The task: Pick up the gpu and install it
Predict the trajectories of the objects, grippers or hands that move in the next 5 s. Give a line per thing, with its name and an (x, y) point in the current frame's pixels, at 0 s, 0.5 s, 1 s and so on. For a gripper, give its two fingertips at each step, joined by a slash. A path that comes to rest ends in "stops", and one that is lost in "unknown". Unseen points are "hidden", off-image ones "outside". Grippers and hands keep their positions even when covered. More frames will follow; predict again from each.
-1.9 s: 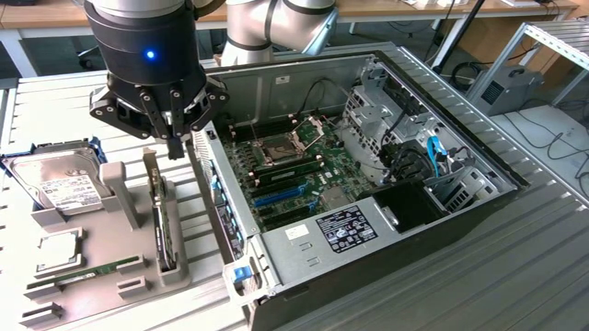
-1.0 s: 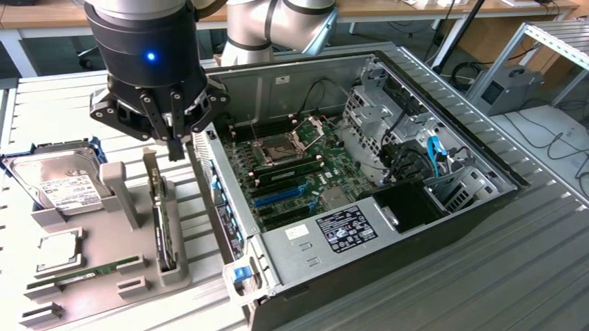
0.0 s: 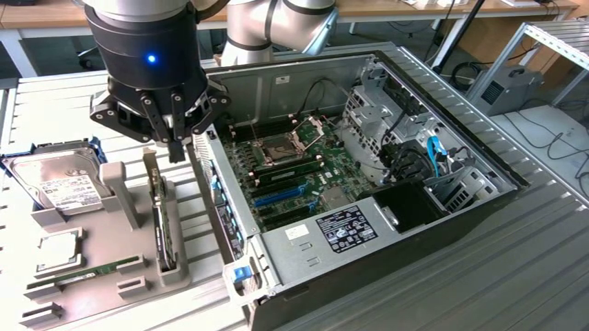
gripper: (179, 157)/(179, 157) (180, 158)/(179, 158) (180, 159)/(179, 159) (180, 159)/(180, 160) (181, 160)/(180, 161) (181, 161)/(180, 162) (181, 163)/(181, 163) (182, 164)/(181, 164) (182, 168)/(182, 168) (181, 171)/(181, 171) (179, 176)/(179, 176)

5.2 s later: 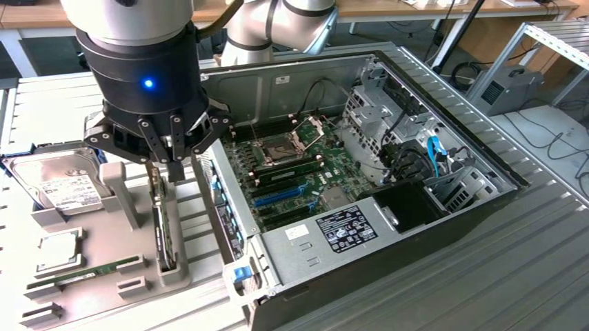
gripper: (179, 177)/(178, 178) (178, 180)/(177, 180) (178, 180)/(177, 180) (178, 180)/(177, 180) (184, 179)/(171, 181) (192, 176)/(162, 182) stops

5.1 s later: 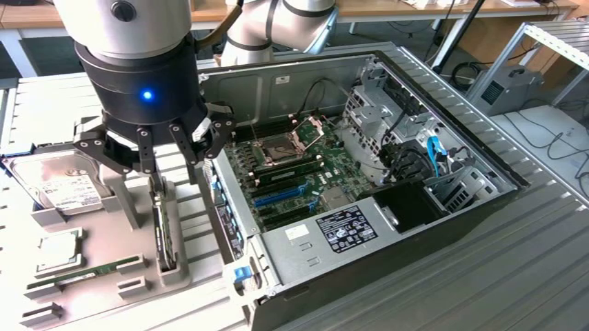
gripper: (193, 179)/(163, 186) (193, 180)/(163, 186) (193, 181)/(163, 187) (182, 186)/(152, 192) (183, 188)/(153, 194) stops

